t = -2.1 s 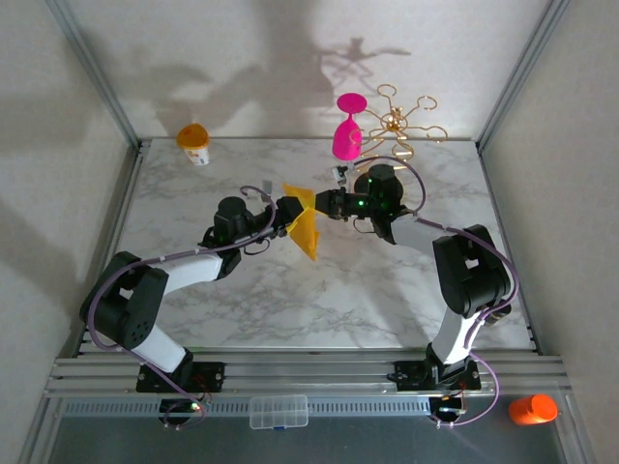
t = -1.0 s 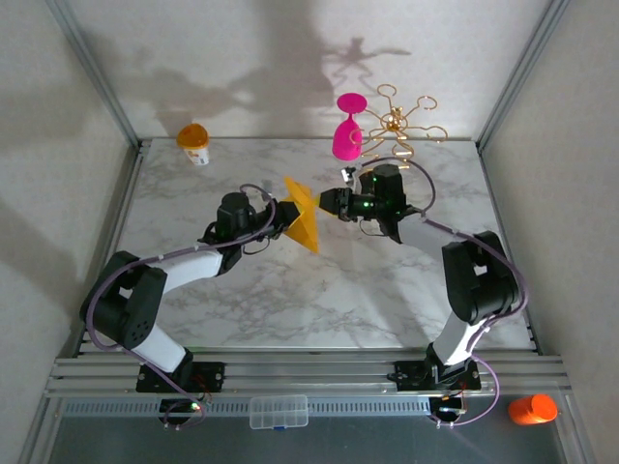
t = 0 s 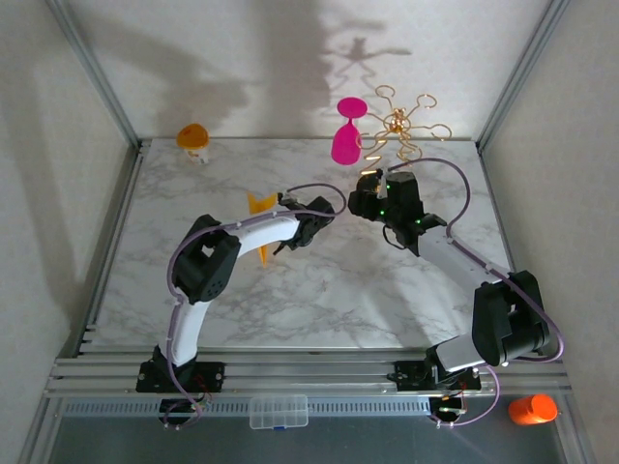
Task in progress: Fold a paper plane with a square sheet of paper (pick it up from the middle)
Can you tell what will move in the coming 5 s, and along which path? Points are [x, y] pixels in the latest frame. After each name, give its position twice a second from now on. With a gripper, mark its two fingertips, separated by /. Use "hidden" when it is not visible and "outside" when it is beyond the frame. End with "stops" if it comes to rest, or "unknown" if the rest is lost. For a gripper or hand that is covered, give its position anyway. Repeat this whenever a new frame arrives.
orange paper sheet: [263, 221] [271, 232] [277, 238] [283, 244] [287, 247] [287, 247] [296, 247] [308, 246] stops
robot's left gripper: [267, 225]/[267, 225] [273, 235]/[276, 236] [281, 243]/[293, 248] [300, 235]/[317, 238] [277, 227]/[284, 225] [272, 250]/[275, 249] [286, 250]/[288, 249] [294, 249]/[298, 248] stops
robot's right gripper: [353, 199]/[371, 201] [354, 196]/[374, 197] [351, 212]/[370, 210] [361, 214]/[381, 212] [341, 230]/[358, 228] [321, 234]/[336, 235] [317, 239]/[329, 245] [320, 244]/[330, 254] [318, 249]/[327, 258] [315, 248]/[323, 256] [311, 251]/[318, 258]

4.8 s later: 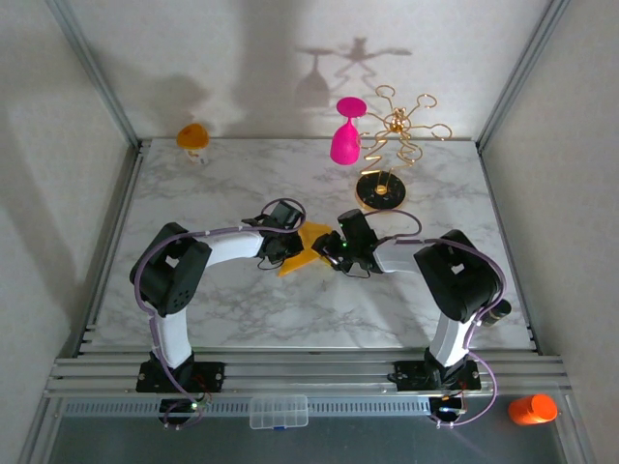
orange paper sheet: [307, 246] [306, 246] [306, 246] [319, 244] [330, 242] [331, 243] [331, 244] [333, 246] stops
robot's left gripper: [292, 250]/[294, 249] [292, 250]/[294, 250] [292, 250]/[294, 249] [280, 241]/[302, 238] [294, 247]/[316, 262] [307, 252]/[319, 267] [310, 253]/[317, 263] [313, 259]/[315, 262] [315, 265]/[316, 266] stops
robot's right gripper: [314, 250]/[322, 258] [309, 250]/[314, 255] [310, 253]/[312, 255] [320, 247]/[320, 247] [332, 246]/[332, 247] [330, 248]/[330, 248] [329, 249]/[329, 250] [328, 248]/[331, 254] [332, 245]/[341, 261] [339, 240]/[351, 255] [343, 237]/[356, 250]

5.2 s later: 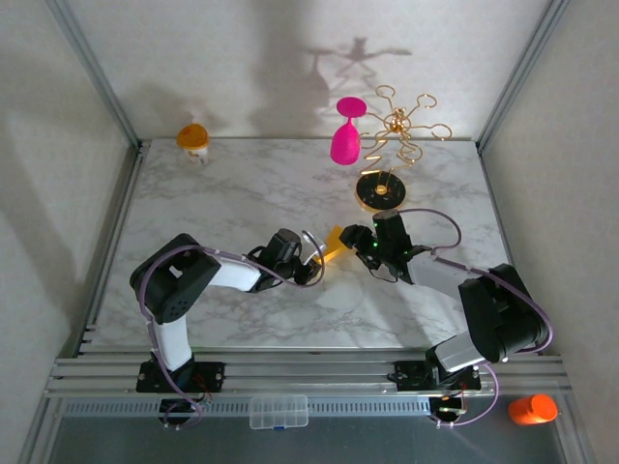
orange paper sheet: [338, 246] [336, 246] [334, 246] [333, 245] [333, 246] [333, 246] [335, 246] [332, 242] [325, 240] stops
robot's right gripper: [342, 238]/[355, 251] [335, 239]/[345, 253] [333, 246]/[339, 254] [336, 252]/[336, 253] [335, 252]/[336, 253] [334, 251]/[336, 254] [336, 237]/[348, 254] [343, 240]/[356, 257] [342, 239]/[355, 253] [330, 235]/[339, 241] [320, 239]/[324, 241]

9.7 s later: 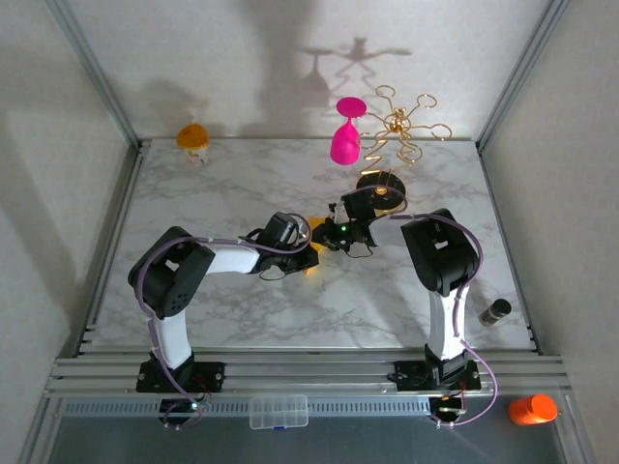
orange paper sheet: [317, 238] [317, 238] [317, 238] [316, 238] [316, 238] [315, 239] [314, 239] [313, 240] [309, 251] stops
robot's left gripper: [317, 263]/[318, 262] [317, 265]/[319, 264] [313, 268]/[315, 268] [308, 274]/[309, 274] [315, 255]/[316, 255] [311, 260]/[311, 260] [308, 259]/[309, 259] [305, 260]/[305, 260] [305, 251]/[306, 251] [305, 265]/[305, 265] [303, 267]/[304, 267]
robot's right gripper: [311, 242]/[314, 244] [311, 242]/[314, 244] [311, 243]/[314, 244] [311, 243]/[314, 245] [312, 243]/[314, 244] [311, 242]/[314, 244] [315, 233]/[318, 235] [313, 242]/[315, 242] [311, 253]/[313, 255] [309, 255]/[311, 257] [312, 252]/[314, 253]

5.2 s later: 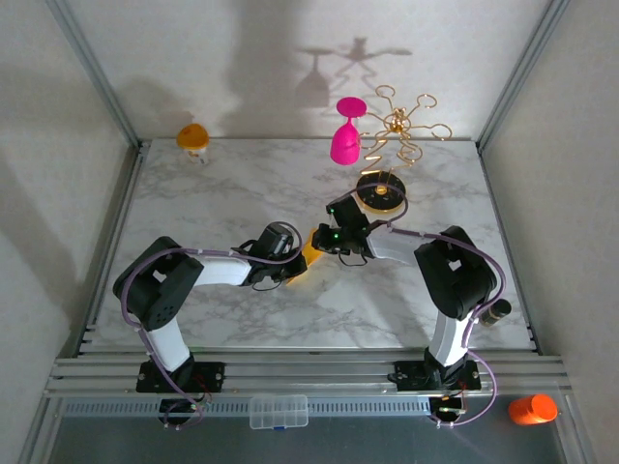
robot's left gripper: [303, 267]/[304, 266] [303, 267]/[303, 267] [301, 265]/[301, 265] [301, 264]/[301, 264] [301, 264]/[301, 264] [301, 263]/[301, 263] [313, 255]/[314, 255] [309, 258]/[309, 258] [295, 262]/[296, 261] [285, 247]/[291, 245] [278, 244]/[290, 239]
robot's right gripper: [314, 244]/[316, 244] [317, 247]/[319, 247] [321, 243]/[323, 243] [337, 237]/[339, 237] [335, 233]/[337, 234] [320, 245]/[322, 246] [320, 243]/[321, 244] [320, 243]/[321, 244] [319, 243]/[321, 243] [318, 239]/[323, 241] [316, 220]/[332, 225]

